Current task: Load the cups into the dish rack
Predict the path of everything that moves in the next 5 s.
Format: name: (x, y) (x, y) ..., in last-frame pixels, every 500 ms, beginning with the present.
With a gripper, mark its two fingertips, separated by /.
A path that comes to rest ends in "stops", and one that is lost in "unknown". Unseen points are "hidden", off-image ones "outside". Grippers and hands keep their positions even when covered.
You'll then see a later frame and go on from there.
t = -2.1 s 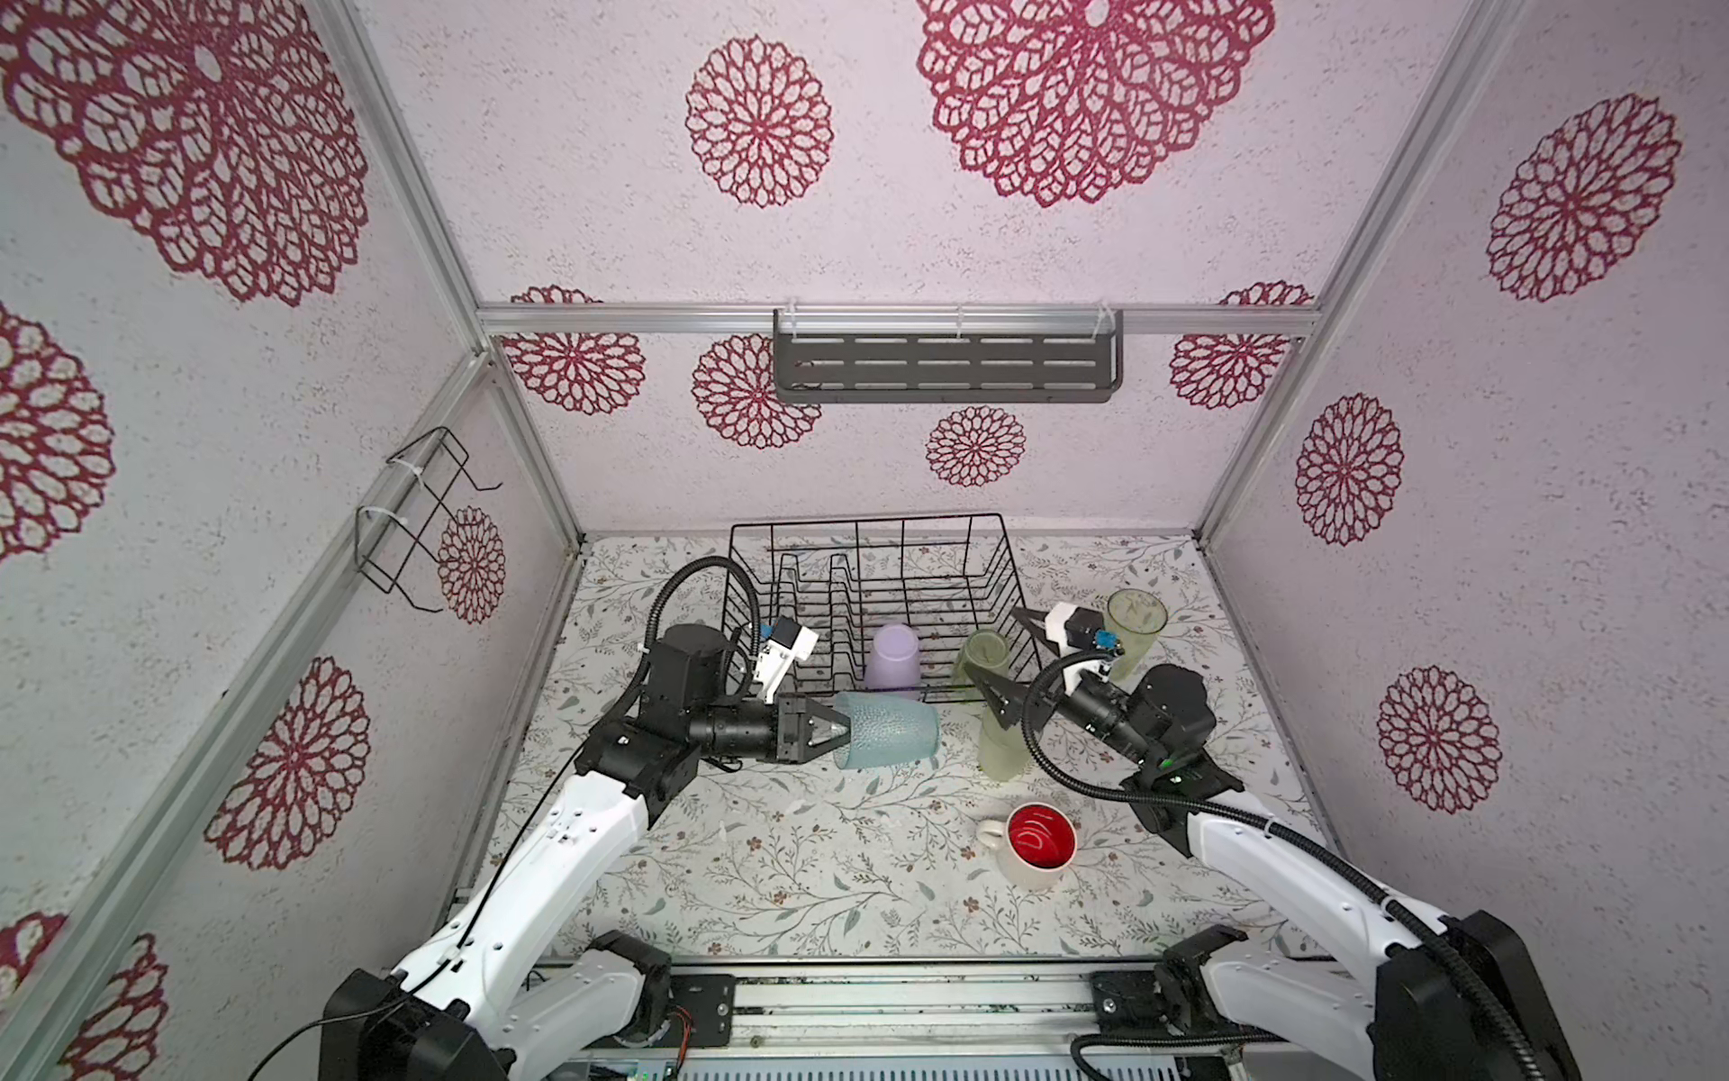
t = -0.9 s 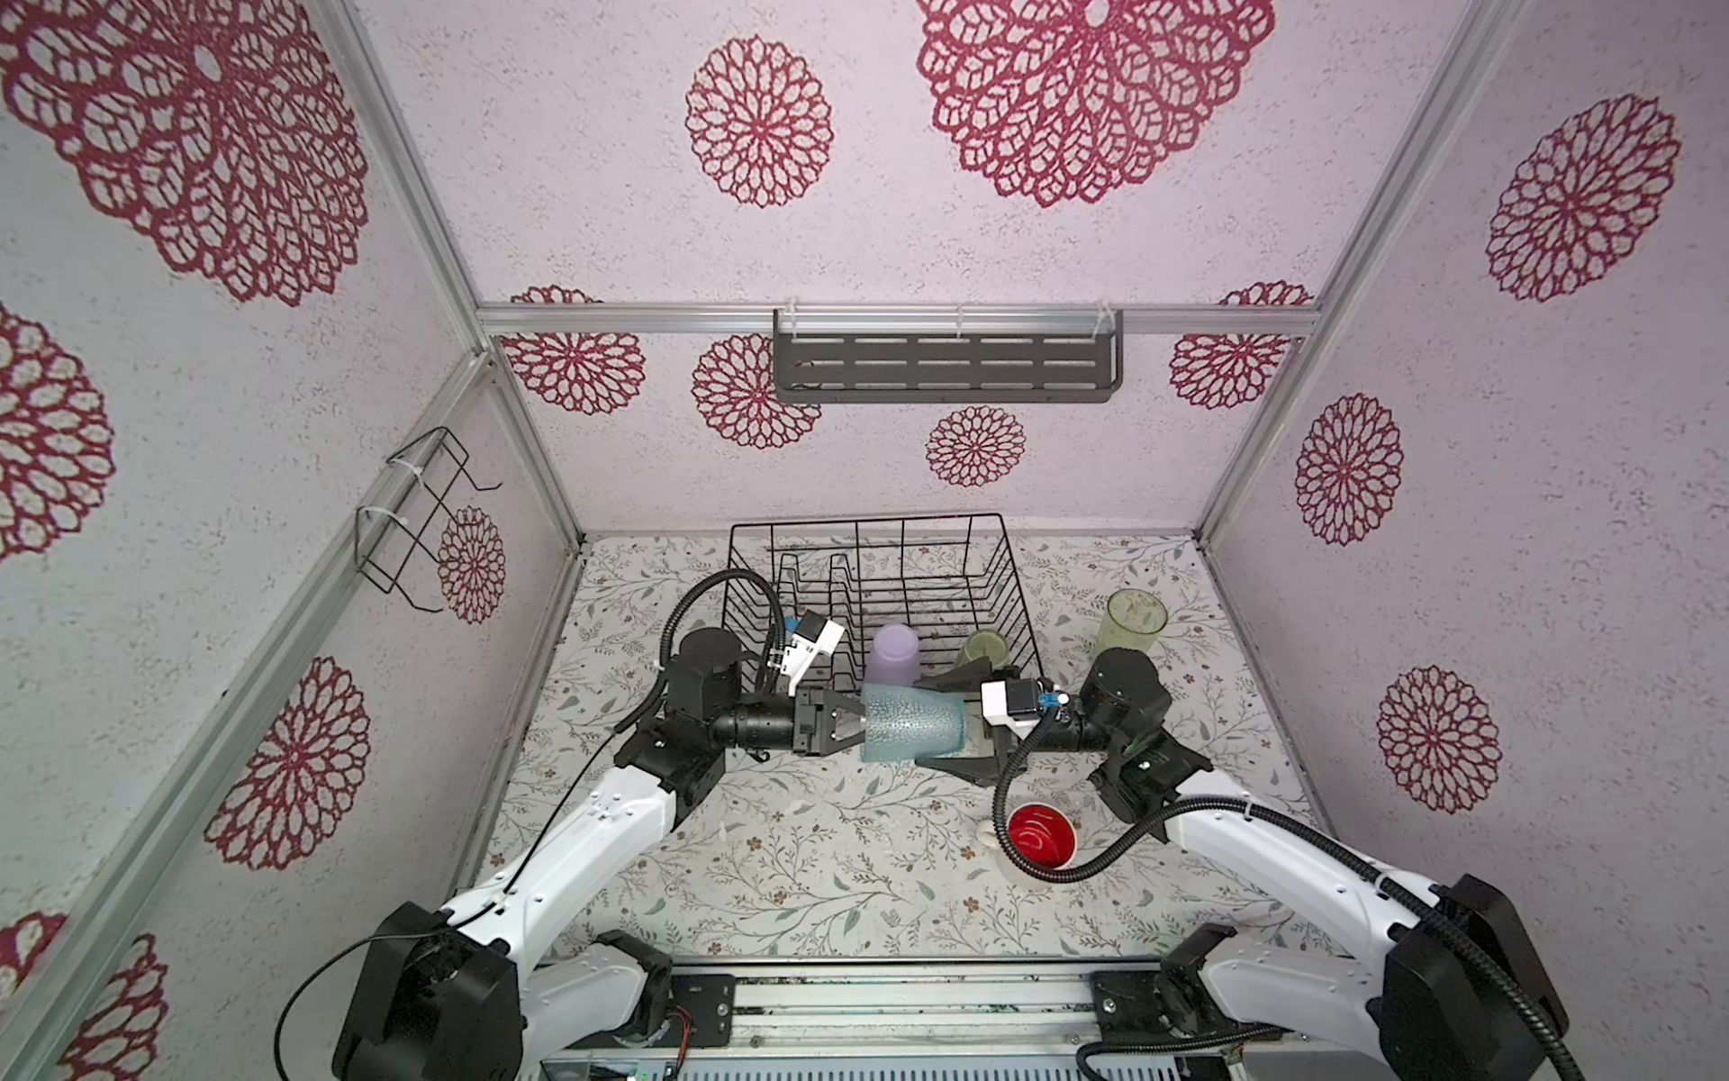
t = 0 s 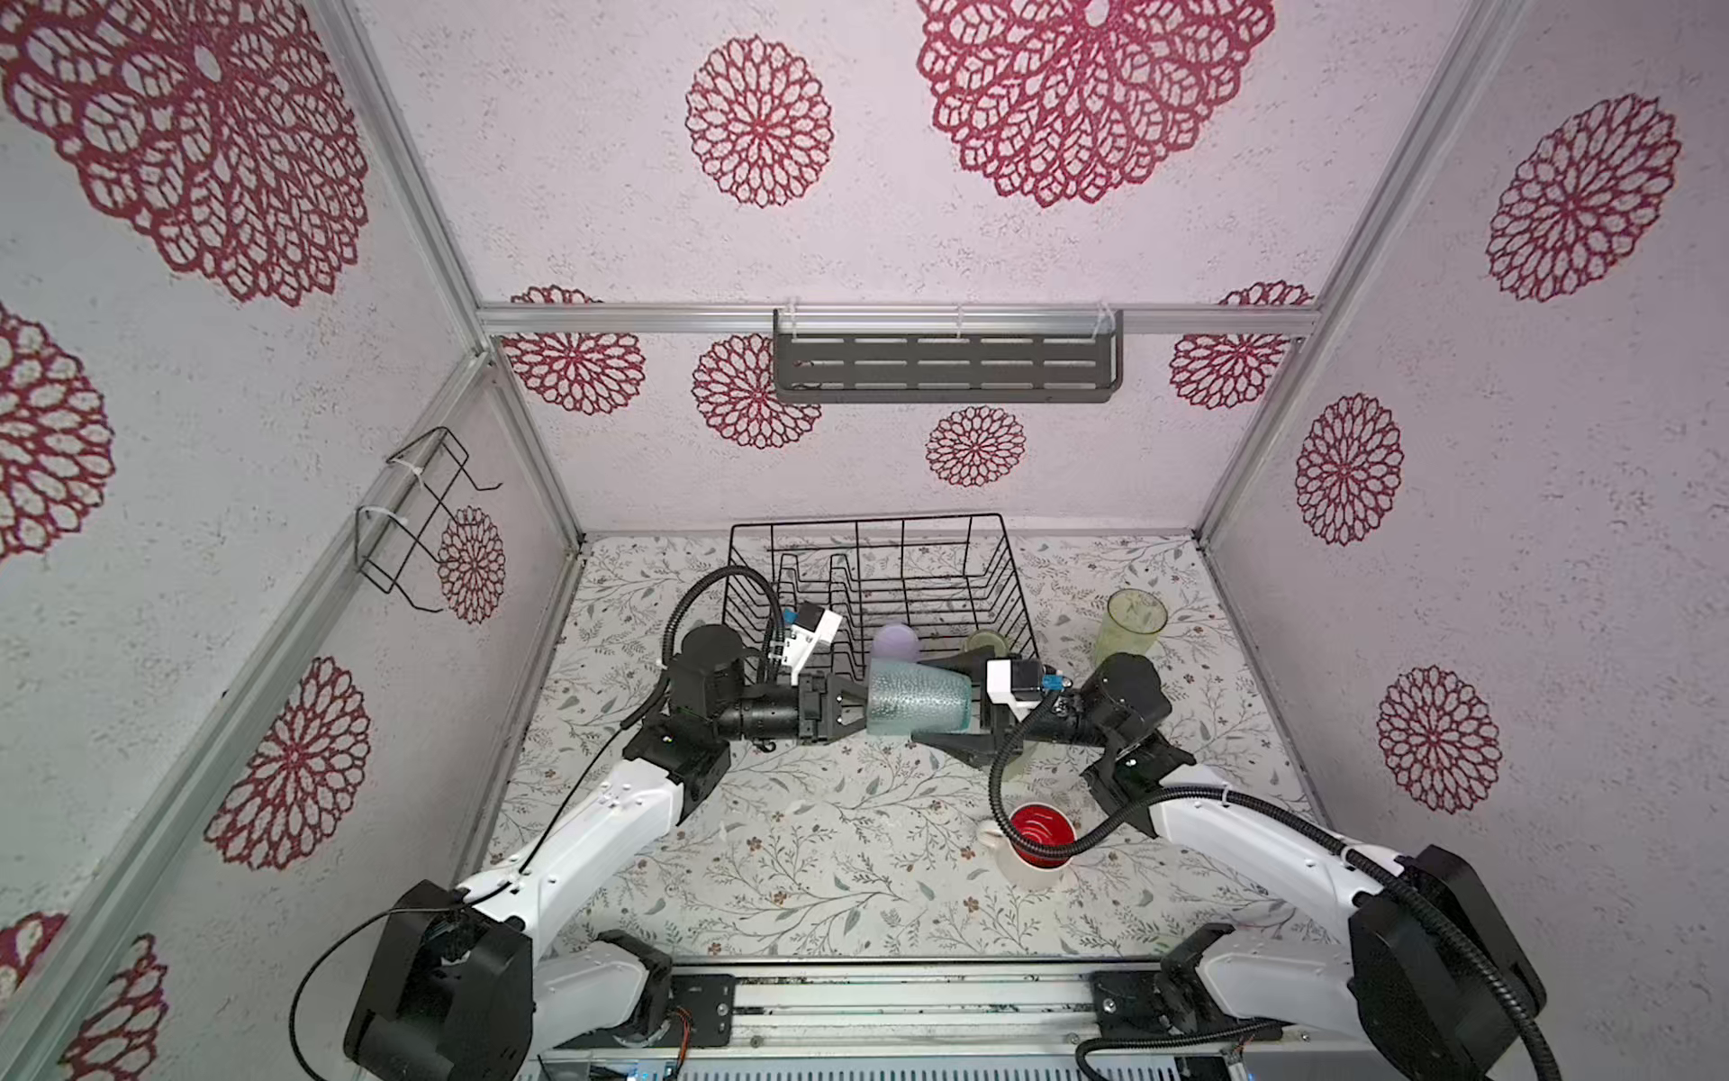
blue textured cup: (921, 697) (949, 619) (962, 581) (963, 576) stops
robot's left gripper: (888, 710)/(894, 707) (814, 684)/(831, 678) (763, 693)/(801, 680) (700, 704)/(758, 680) (688, 704)/(749, 680) (693, 707)/(755, 684) (699, 708)/(758, 684) (699, 714)/(758, 689) (711, 721)/(767, 699) (770, 728)/(827, 723) (785, 714)/(842, 710)
robot's right gripper: (913, 732)/(917, 670) (940, 637)/(964, 596) (949, 592)/(987, 575) (958, 596)/(997, 579) (956, 594)/(994, 577) (955, 586)/(993, 569) (951, 581)/(992, 561) (951, 586)/(995, 565) (974, 571)/(1026, 554) (1001, 638)/(1050, 626) (1018, 702)/(1058, 697)

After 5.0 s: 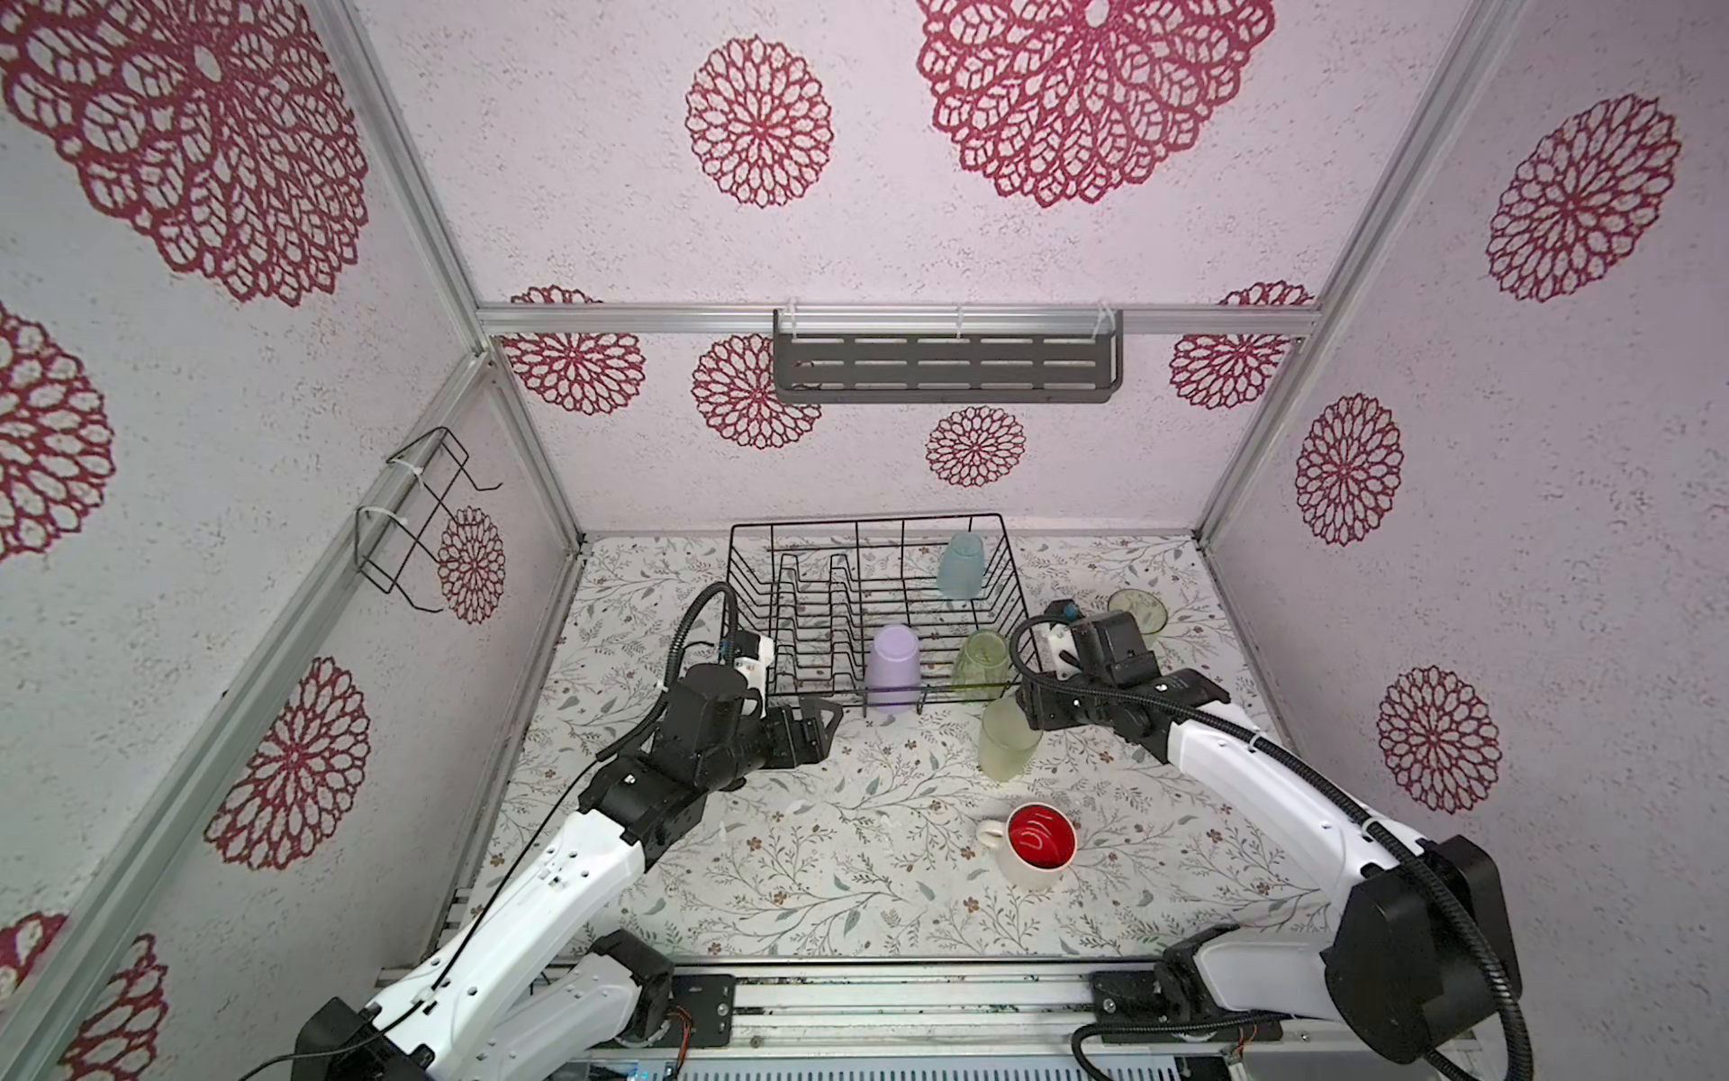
pale green textured cup: (1008, 738) (969, 759) (919, 781) (903, 788) (904, 789) (905, 786) (901, 772) (869, 707) (887, 703) (899, 703) (912, 719)
robot's left gripper: (784, 716)/(842, 712) (783, 709)/(842, 705) (762, 749)/(823, 741) (792, 769)/(848, 762) (838, 762)/(895, 765) (862, 774)/(892, 780) (871, 772)/(875, 773) (832, 709)/(834, 708) (858, 709)/(859, 708) (867, 715)/(868, 714) (873, 719)/(874, 719)
robot's right gripper: (1018, 697)/(1059, 691) (995, 736)/(1008, 732) (919, 758)/(934, 752) (914, 745)/(942, 736) (981, 652)/(1034, 649) (1041, 647)/(1101, 652) (1041, 634)/(1099, 641) (992, 633)/(1036, 630) (916, 767)/(940, 687) (920, 761)/(942, 679) (954, 738)/(984, 660)

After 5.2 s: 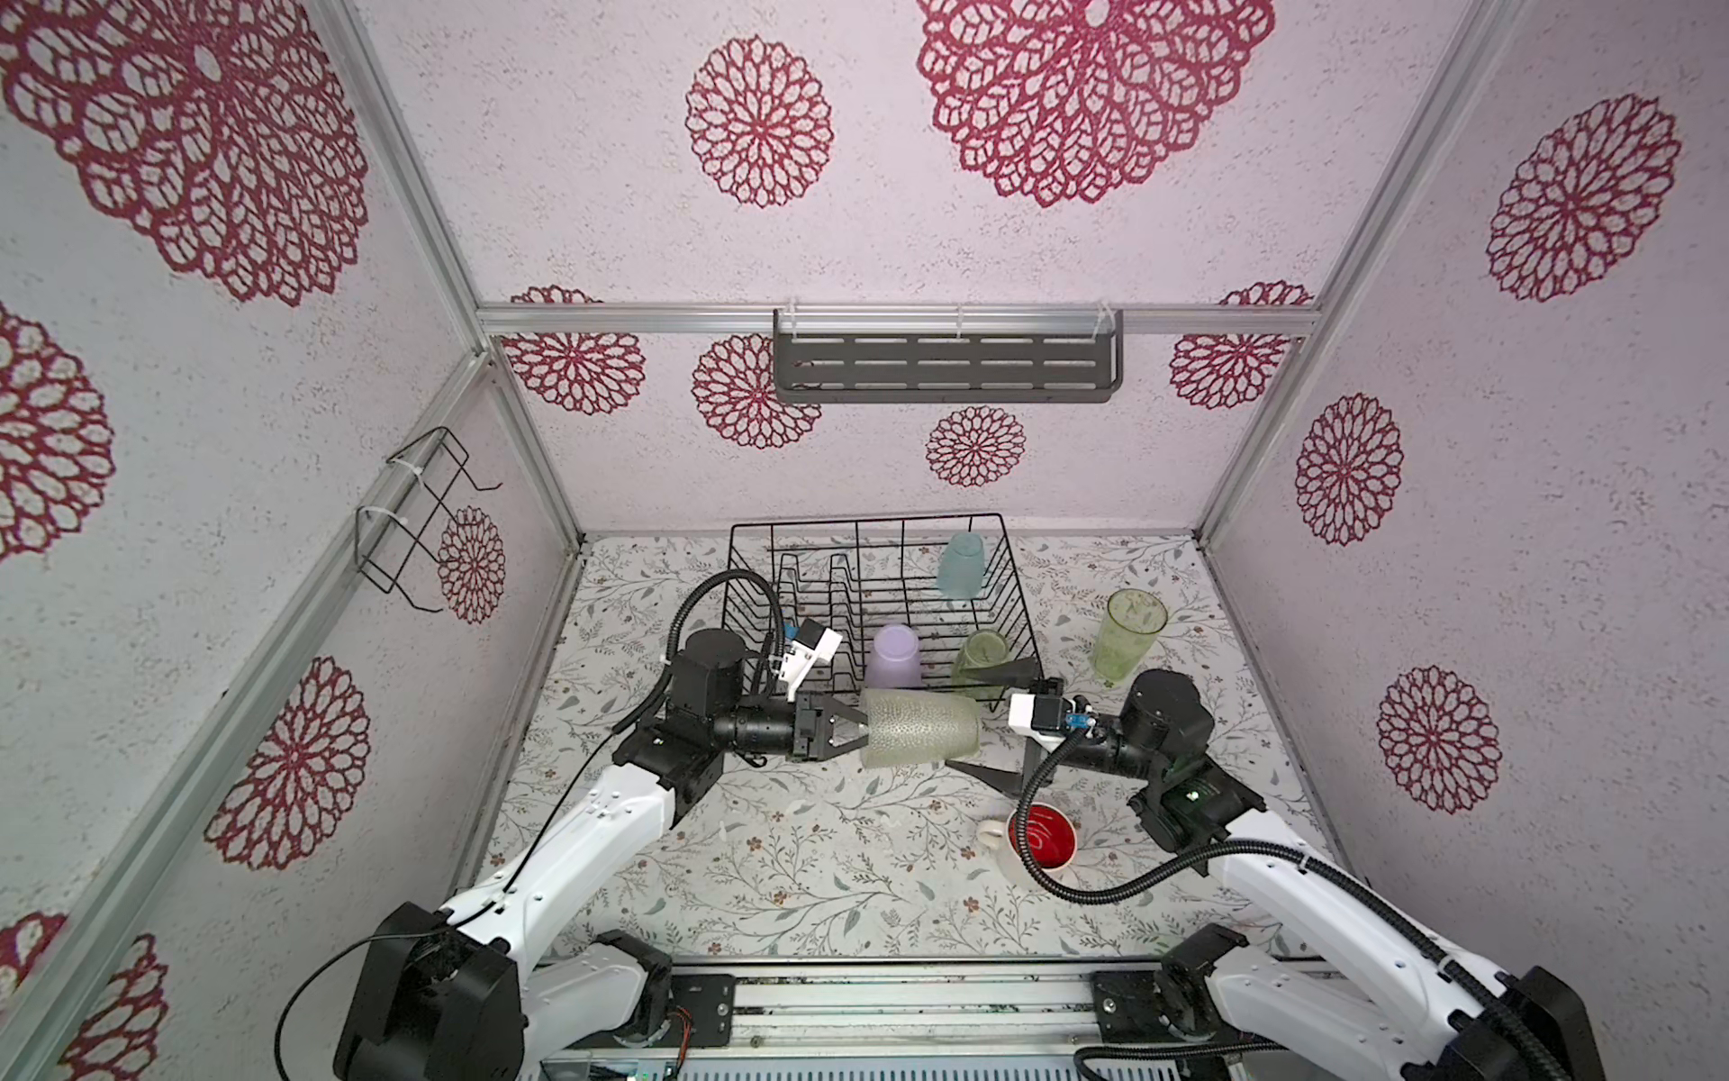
pale green textured cup: (918, 727) (931, 733) (937, 731) (935, 724) (935, 629) (965, 593) (973, 576) (975, 585) (978, 597) stops
robot's left gripper: (885, 734)/(886, 734) (896, 741)/(896, 741) (903, 740)/(904, 740) (907, 729)/(911, 728) (811, 686)/(828, 672) (767, 702)/(795, 684) (753, 723)/(785, 703) stops
robot's right gripper: (946, 759)/(959, 675) (942, 770)/(936, 705) (939, 778)/(932, 704) (929, 760)/(927, 692) (923, 657)/(946, 608) (946, 602)/(988, 581) (947, 583)/(990, 567) (957, 606)/(999, 590) stops

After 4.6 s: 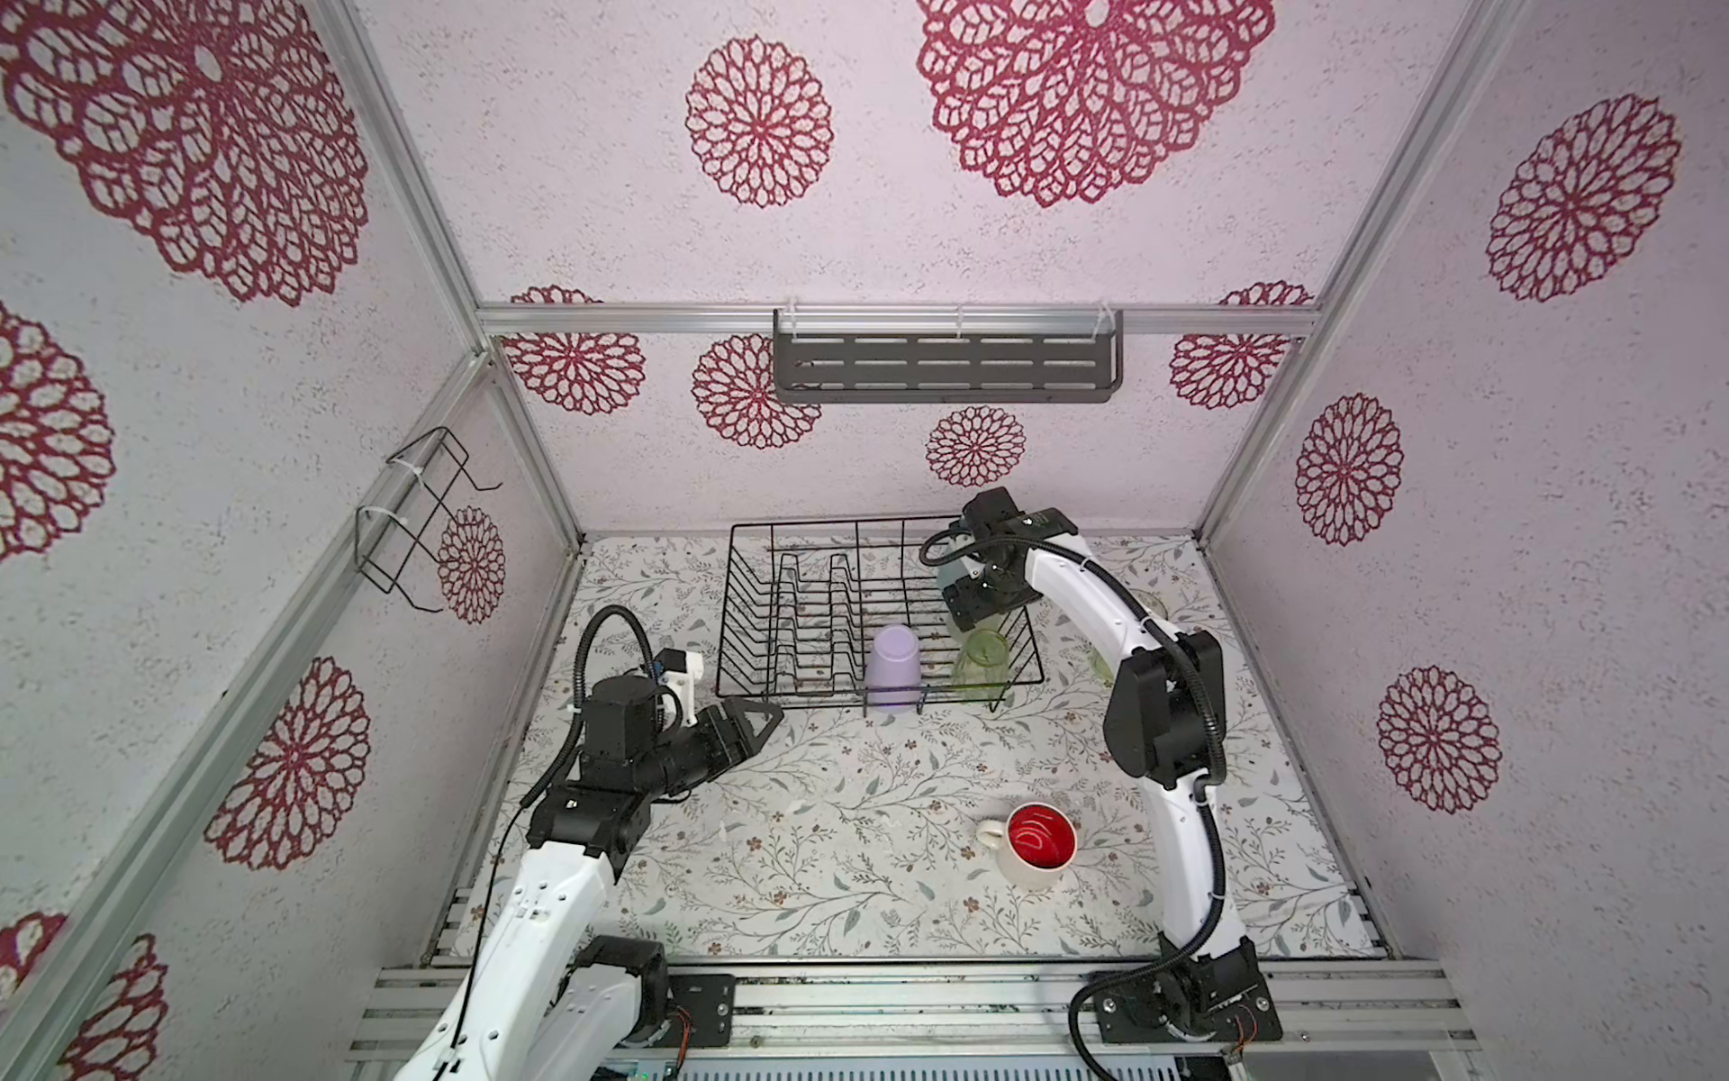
robot's left gripper: (753, 730)/(781, 712) (757, 732)/(783, 714) (756, 731)/(783, 714) (755, 735)/(782, 717) (756, 735)/(783, 718) (756, 735)/(783, 717) (756, 735)/(783, 716) (756, 740)/(782, 721) (756, 741)/(782, 722) (758, 741)/(785, 723) (785, 732)/(816, 721)
robot's right gripper: (959, 619)/(1008, 599) (957, 617)/(1007, 597) (947, 600)/(1003, 588) (957, 588)/(1001, 580) (960, 591)/(1000, 585) (962, 592)/(1001, 585) (964, 587)/(1003, 580) (958, 589)/(997, 582) (956, 596)/(1002, 587) (957, 586)/(1008, 574) (1042, 581)/(1104, 571)

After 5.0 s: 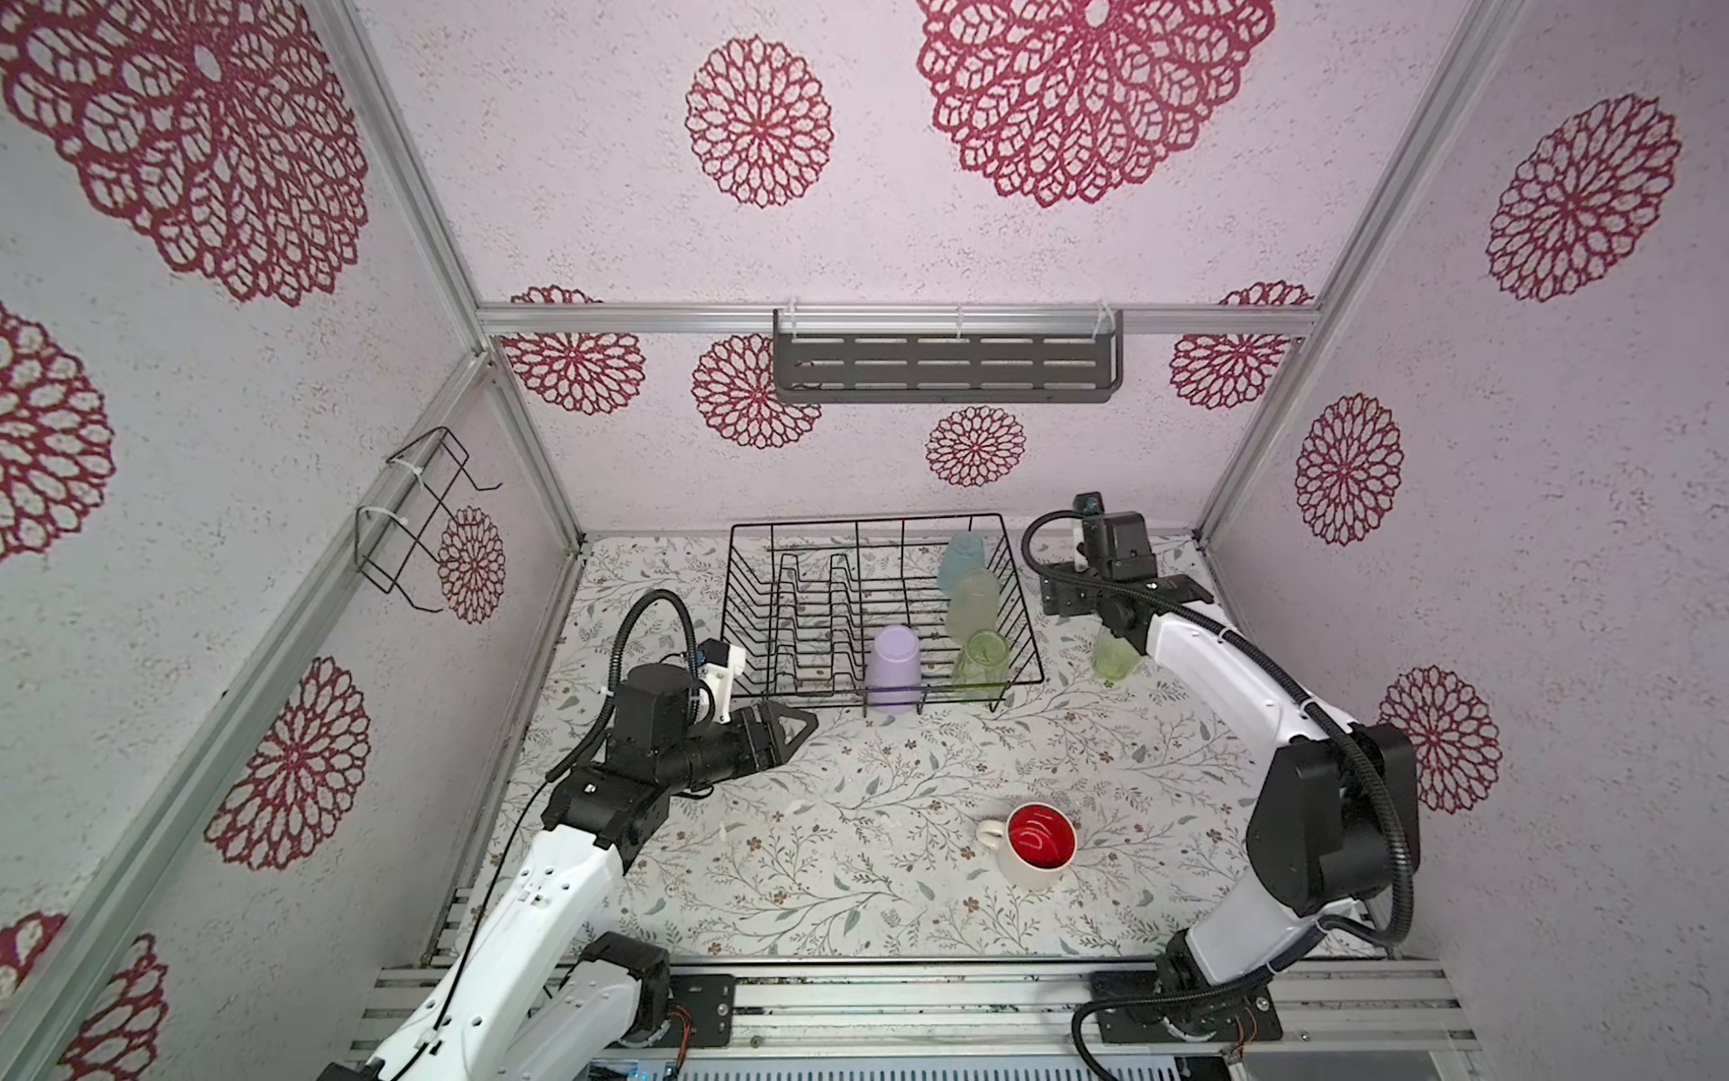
tall green glass: (1127, 635) (1127, 635) (1131, 619) (1105, 568) (995, 563) (906, 657) (886, 701) (886, 696) (886, 693) (884, 690) (857, 686)
robot's left gripper: (785, 732)/(817, 722) (789, 734)/(821, 722) (785, 730)/(819, 718) (781, 693)/(820, 676) (802, 646)/(817, 637) (847, 682)/(860, 683) (872, 698)/(884, 699) (875, 699)/(888, 701) (876, 696)/(884, 701) (875, 694)/(880, 698) (855, 690)/(871, 687)
robot's right gripper: (1052, 580)/(1113, 573) (1093, 605)/(1132, 607) (1102, 623)/(1108, 623) (1110, 568)/(1115, 568) (1001, 586)/(1002, 582) (940, 692)/(939, 687) (923, 733)/(921, 728) (921, 729)/(920, 723) (923, 723)/(921, 717) (923, 721)/(922, 715) (922, 707)/(923, 660)

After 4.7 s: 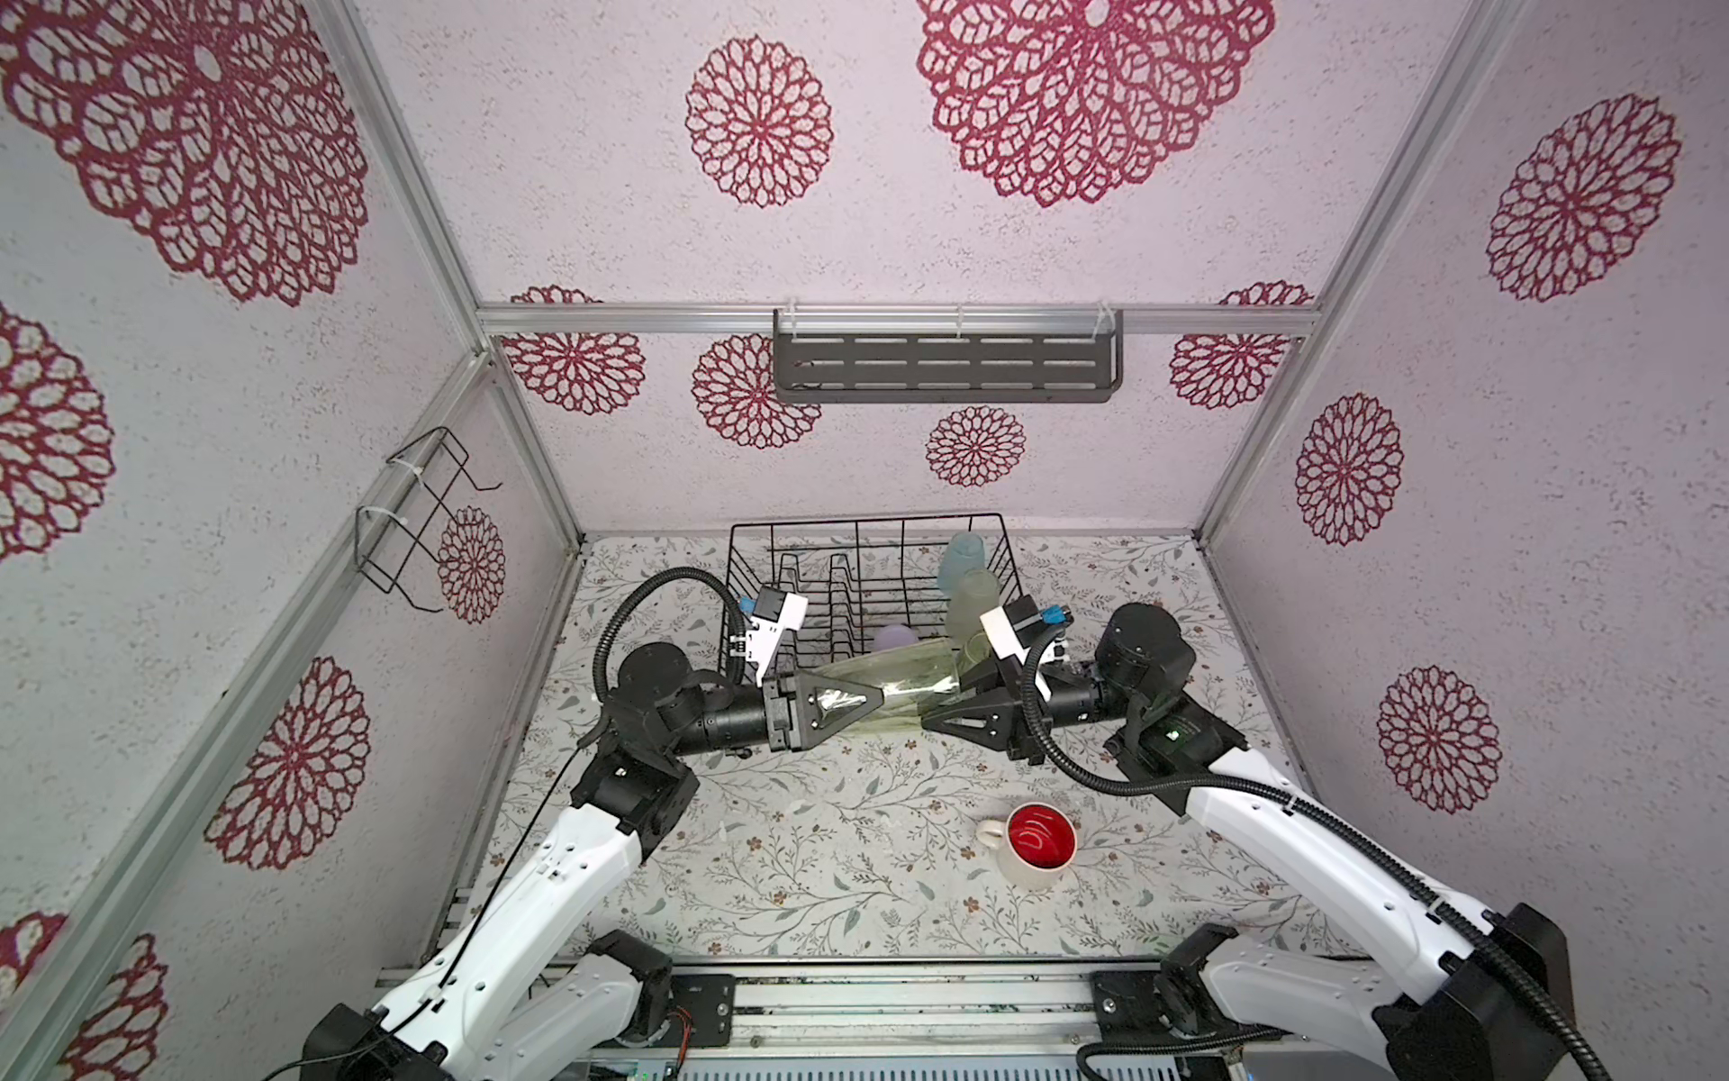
blue textured cup: (962, 565) (962, 565) (962, 565) (962, 565) (953, 576) (938, 594) (924, 611) stops
pale green textured cup: (973, 608) (973, 608) (973, 608) (973, 608) (964, 621) (949, 642) (935, 662) stops
tall green glass: (883, 689) (844, 685) (805, 681) (778, 695) (770, 685) (774, 659) (781, 634) (817, 615) (830, 630) stops
black wire dish rack: (878, 613) (878, 613) (878, 613) (878, 613) (867, 628) (849, 651) (832, 673) stops
purple cup: (894, 665) (894, 665) (894, 665) (894, 665) (884, 682) (867, 711) (851, 738) stops
short green glass: (981, 668) (981, 668) (981, 668) (981, 668) (972, 682) (957, 707) (943, 730) stops
robot's left gripper: (874, 694)/(879, 697) (835, 678)/(859, 674) (774, 692)/(818, 680) (733, 711)/(783, 697) (721, 712)/(773, 699) (698, 674)/(757, 663) (739, 638)/(794, 629) (779, 609)/(830, 604) (802, 625)/(850, 626) (808, 632)/(855, 634) (806, 624)/(865, 626)
robot's right gripper: (922, 720)/(919, 707) (926, 677)/(950, 626) (1019, 574)/(1050, 577) (1018, 617)/(1029, 617) (1018, 629)/(1022, 630) (992, 665)/(996, 666) (982, 688)/(989, 688) (1003, 652)/(1030, 649) (1018, 644)/(1088, 632) (1021, 634)/(1092, 623) (1032, 627)/(1103, 620)

